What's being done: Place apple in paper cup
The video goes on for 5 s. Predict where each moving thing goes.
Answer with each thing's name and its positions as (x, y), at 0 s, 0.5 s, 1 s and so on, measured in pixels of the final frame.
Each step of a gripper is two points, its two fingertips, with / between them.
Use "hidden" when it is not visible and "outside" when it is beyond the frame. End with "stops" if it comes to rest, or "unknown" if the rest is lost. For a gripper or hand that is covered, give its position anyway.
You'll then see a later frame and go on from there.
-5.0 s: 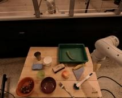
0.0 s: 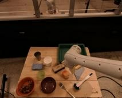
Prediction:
red-yellow apple: (65, 74) (65, 74) (65, 74) (65, 74) (65, 74) (65, 74) (65, 74) (65, 73) (66, 71) (67, 70) (67, 68)
robot's right gripper: (72, 73)/(63, 64) (72, 73)/(62, 64) (72, 74)/(61, 66) (71, 77)/(61, 68) (70, 78)/(59, 70) (68, 78)/(61, 73) (65, 76)/(64, 75) (66, 74)/(65, 74) (67, 73)/(66, 72) (67, 71)/(67, 70) (67, 70)/(62, 68)

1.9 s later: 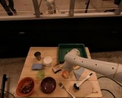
red-yellow apple: (65, 74) (65, 74) (65, 74) (65, 73) (66, 71) (67, 70) (67, 69) (66, 68) (64, 67) (62, 66) (60, 65)
robot's right gripper: (70, 78)/(59, 70) (69, 78)/(60, 72) (66, 77)/(63, 75) (65, 75)/(65, 74) (66, 73)/(66, 73) (67, 71)/(67, 71) (68, 70)/(64, 69) (69, 71)/(58, 66) (65, 69)/(58, 66) (61, 66)/(60, 65) (59, 65)/(58, 64)

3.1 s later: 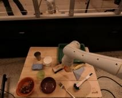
red-yellow apple: (67, 68) (66, 67) (64, 67) (62, 66) (60, 65) (58, 64) (56, 64) (54, 63) (53, 62) (51, 61) (49, 60)
robot's right gripper: (67, 70)/(62, 68) (68, 70)/(57, 65) (63, 68)/(59, 66) (61, 66)/(59, 65) (59, 65)/(58, 64) (57, 65)/(56, 64) (56, 64)/(54, 63) (54, 63)/(53, 63) (52, 63)/(51, 62) (50, 63)/(49, 62) (49, 62)/(47, 62)

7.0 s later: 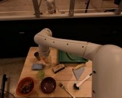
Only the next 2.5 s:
red-yellow apple: (46, 60) (47, 59) (47, 58) (47, 57) (46, 57) (45, 56)
robot's right gripper: (45, 61)/(43, 61) (45, 61)/(44, 60) (44, 60)/(43, 60) (45, 59)/(43, 59) (49, 60)/(40, 56) (51, 60)/(38, 55)

